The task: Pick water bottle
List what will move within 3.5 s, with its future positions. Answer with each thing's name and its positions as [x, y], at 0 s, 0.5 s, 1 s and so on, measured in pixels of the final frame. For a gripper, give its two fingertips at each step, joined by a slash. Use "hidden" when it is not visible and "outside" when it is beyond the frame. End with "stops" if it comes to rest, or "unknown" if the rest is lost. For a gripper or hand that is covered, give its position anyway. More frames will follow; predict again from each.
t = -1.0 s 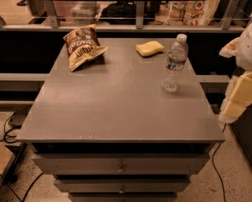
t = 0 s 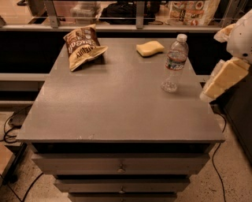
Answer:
clear plastic water bottle: [175, 65] [175, 65] [175, 65] [173, 65] [171, 65] [160, 66] [155, 63] [157, 55]
robot gripper: [204, 98]/[216, 37] [193, 89]/[210, 37] [184, 85]/[203, 42] [171, 79]/[189, 45] [158, 72]/[174, 47] [154, 61]/[151, 50] [152, 56]/[150, 45] [152, 46]/[151, 36]

